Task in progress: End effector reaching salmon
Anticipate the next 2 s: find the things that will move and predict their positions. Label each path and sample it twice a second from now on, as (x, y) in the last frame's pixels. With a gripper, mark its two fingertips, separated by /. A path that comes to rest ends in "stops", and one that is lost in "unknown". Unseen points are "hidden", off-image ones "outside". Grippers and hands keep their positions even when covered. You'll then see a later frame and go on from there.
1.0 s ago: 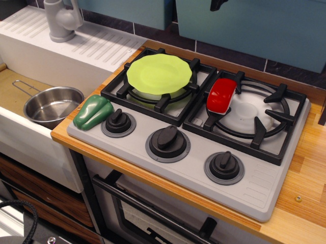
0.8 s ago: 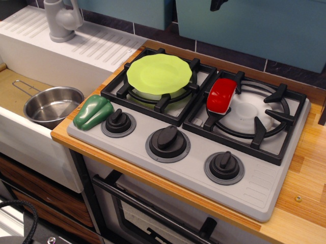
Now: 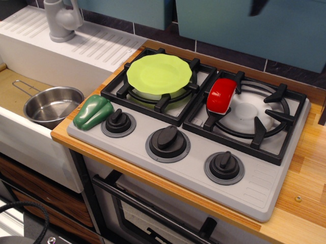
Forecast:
black robot gripper: (208, 0)/(252, 15) (229, 12)/(273, 25) (229, 33)/(270, 52) (217, 50)/(257, 69) (214, 60)/(254, 79)

